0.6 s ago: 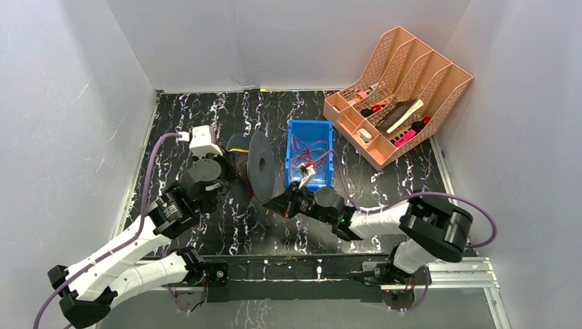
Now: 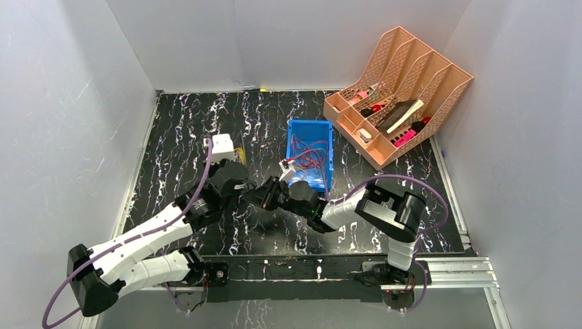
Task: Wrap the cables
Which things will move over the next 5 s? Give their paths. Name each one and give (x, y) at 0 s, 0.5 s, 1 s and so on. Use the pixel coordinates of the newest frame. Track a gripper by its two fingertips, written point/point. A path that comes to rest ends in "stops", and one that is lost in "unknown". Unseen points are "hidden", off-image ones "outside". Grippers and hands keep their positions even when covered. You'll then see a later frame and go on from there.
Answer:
dark grey cable spool: (238, 173) (242, 174) (242, 170) (236, 160) (230, 158) (228, 160) (227, 163) (227, 163) (227, 165) stops
robot's left gripper: (224, 161)/(224, 161) (230, 164)/(230, 164) (235, 160)/(235, 160) (240, 152)/(240, 152) (242, 153)/(242, 153) (242, 159)/(244, 160) (243, 163)/(256, 168) (243, 167)/(265, 173) (242, 156)/(268, 163) (220, 147)/(245, 146) (217, 155)/(241, 151)
robot's right gripper: (244, 194)/(246, 195) (244, 192)/(246, 192) (272, 193)/(275, 193) (317, 189)/(325, 189) (328, 196)/(341, 195) (328, 197)/(342, 196) (328, 196)/(342, 196) (327, 199)/(346, 198) (325, 187)/(350, 184) (327, 159)/(353, 159) (334, 148)/(361, 150)

